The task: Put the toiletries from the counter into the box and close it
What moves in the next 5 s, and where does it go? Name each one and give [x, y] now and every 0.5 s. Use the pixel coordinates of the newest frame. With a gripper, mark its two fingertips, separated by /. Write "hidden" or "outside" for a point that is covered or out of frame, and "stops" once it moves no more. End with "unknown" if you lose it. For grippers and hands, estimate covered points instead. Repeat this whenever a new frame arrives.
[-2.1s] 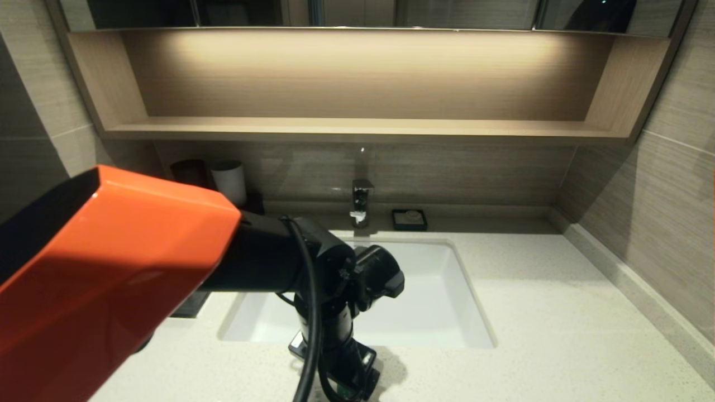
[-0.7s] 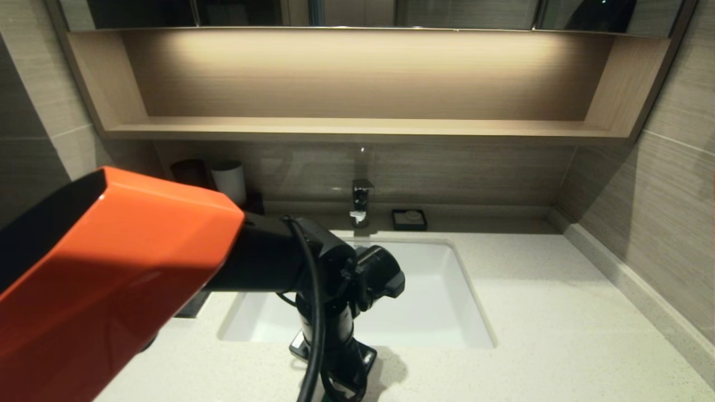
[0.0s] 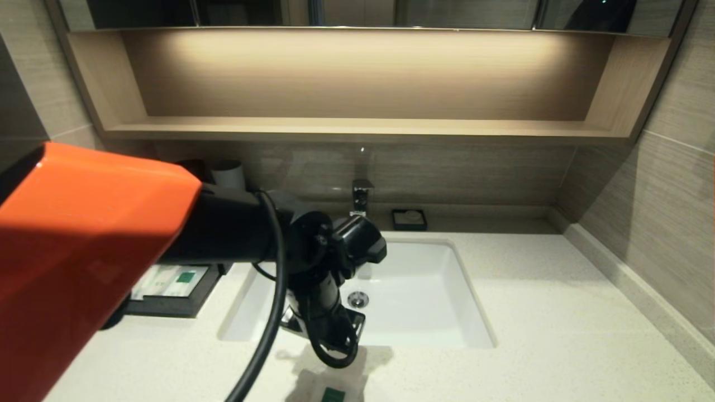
robot's left gripper: [330, 344]/[331, 345] [311, 346]/[313, 347] [288, 360]/[328, 376] [278, 374]/outside [284, 375]/outside [286, 375]/outside [292, 373]/outside [301, 373]/outside stops

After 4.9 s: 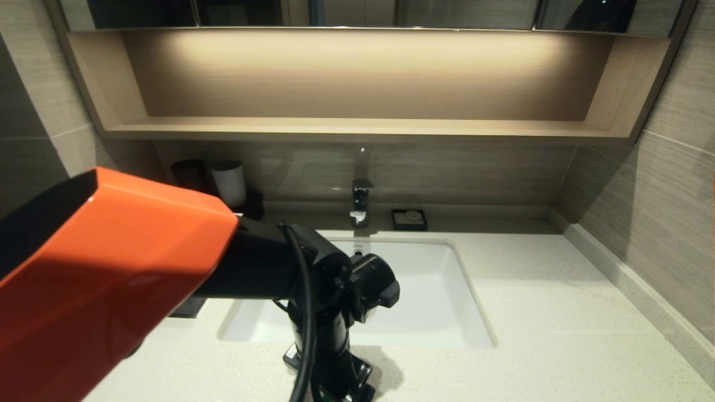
white toiletry packet with green label: hidden hidden hidden hidden hidden [332, 376] [292, 317] [256, 277] [227, 259] [200, 249] [180, 245]
robot's left gripper: [306, 371]/outside [306, 371]/outside [318, 379]/[348, 401] [332, 389]/[333, 390] [334, 387]/[335, 388] [333, 362]/[335, 363] [291, 305]/[292, 305] [253, 267]/[255, 267] [220, 240]/[222, 240] [185, 231]/[186, 231] [174, 236]/[175, 236]

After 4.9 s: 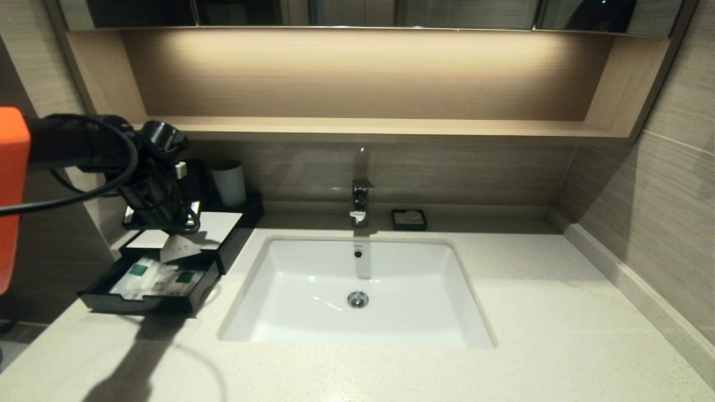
white toiletry packet with green label: [181, 242] [176, 251] [172, 260] [171, 267] [172, 273] [174, 276] stops
robot's left gripper: [176, 235]/[178, 235] [166, 245]/[168, 245] [169, 253]/[171, 253] [171, 259]/[173, 259] [173, 264]/[175, 264] [172, 268]/[173, 268] [172, 271]/[174, 271] [175, 272]/[177, 272] [155, 272]/[191, 270] [140, 266]/[190, 263] [127, 264]/[176, 258]

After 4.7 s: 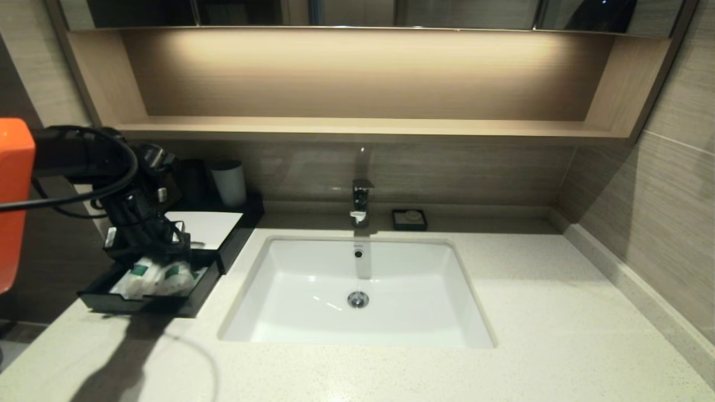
white toiletry packet with green label: [175, 278] [175, 278] [175, 278] [175, 278] [175, 278] [175, 278] [175, 278] [176, 277] [181, 272] [186, 266] [190, 262]
black box drawer: [152, 287] [152, 287] [152, 287] [152, 287] [152, 287] [152, 287] [152, 287] [154, 286] [158, 281] [163, 274] [167, 269]
robot's left gripper: [131, 265]/[186, 260] [126, 267]/[160, 261] [127, 281]/[129, 280] [128, 289]/[130, 289] [128, 299]/[130, 298] [129, 307]/[131, 306] [135, 309]/[137, 309] [150, 310]/[152, 309] [157, 305]/[158, 304] [165, 300]/[166, 300] [174, 296]/[176, 296]

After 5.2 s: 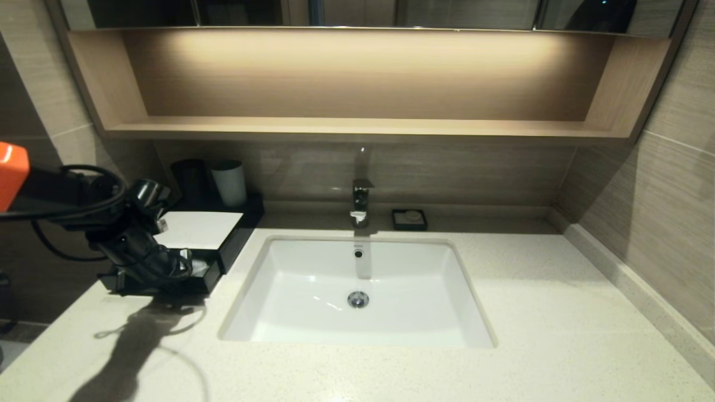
black box drawer: [169, 268] [171, 264] [174, 260] [177, 257] [180, 253] [183, 251] stops
robot's left gripper: [176, 293]/[178, 292] [180, 287]/[181, 286] [185, 283]/[186, 282] [190, 281]/[192, 280] [193, 273]/[194, 273] [194, 270]/[195, 269] [195, 268]/[196, 267] [197, 264]/[198, 263] [200, 262]/[201, 262] [199, 262]/[201, 262] [187, 261]/[188, 260]

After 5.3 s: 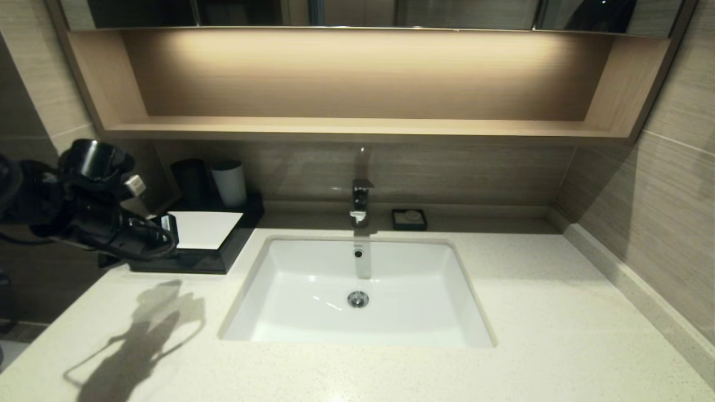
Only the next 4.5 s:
robot's left gripper: [172, 253]/[173, 253] [173, 241]/[174, 241] [167, 248]/[169, 248] [143, 250]/[145, 250] [96, 268]/[98, 268] [46, 297]/[49, 297] [21, 356]/[23, 356] [5, 397]/[7, 397] outside outside

